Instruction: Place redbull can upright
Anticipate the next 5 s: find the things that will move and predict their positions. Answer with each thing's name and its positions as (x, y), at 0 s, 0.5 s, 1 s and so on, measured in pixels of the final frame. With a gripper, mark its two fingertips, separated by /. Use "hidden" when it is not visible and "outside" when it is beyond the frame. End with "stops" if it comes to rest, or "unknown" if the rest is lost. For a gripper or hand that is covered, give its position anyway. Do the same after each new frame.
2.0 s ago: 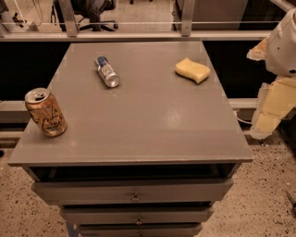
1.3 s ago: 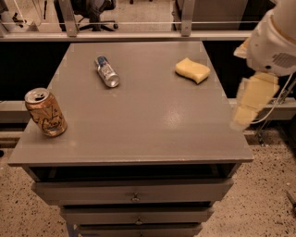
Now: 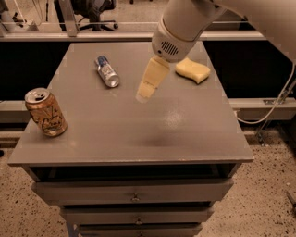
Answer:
blue and silver Red Bull can: (107, 71) (107, 71) (107, 71) (107, 71) (107, 71) (107, 71) (107, 71) (107, 71) (107, 71) (109, 70) (113, 68)
robot gripper with yellow fingers: (141, 100)/(165, 41) (120, 91)/(149, 38) (98, 81)/(134, 38) (74, 70)/(119, 39) (64, 68)/(112, 43) (70, 71)/(117, 48) (77, 75)/(122, 52) (81, 78)/(124, 54) (87, 78)/(121, 59) (94, 76)/(118, 62) (99, 72)/(119, 61)

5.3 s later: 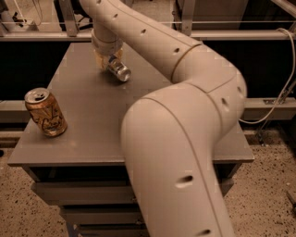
blue and silver Red Bull can: (116, 66) (116, 60) (105, 65) (121, 62) (137, 60) (147, 59) (157, 65) (171, 70) (179, 77) (181, 84) (182, 91)
robot gripper with yellow fingers: (103, 70)/(119, 60) (100, 61)/(114, 50) (85, 64)/(99, 50) (103, 59)/(116, 47) (122, 54)/(134, 43) (133, 52)/(144, 43) (144, 57)/(156, 48) (160, 63)/(171, 53) (168, 70)/(179, 61) (170, 78)/(182, 68) (173, 85)/(184, 74)

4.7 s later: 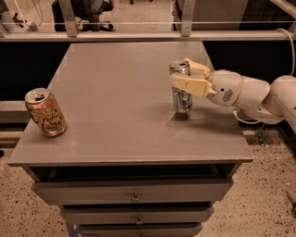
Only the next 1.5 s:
blue and silver Red Bull can: (181, 87) (183, 92) (187, 97) (190, 101)
robot gripper with yellow fingers: (171, 81)/(182, 70) (174, 87)/(185, 76) (179, 93)/(189, 81) (186, 102)/(190, 79)

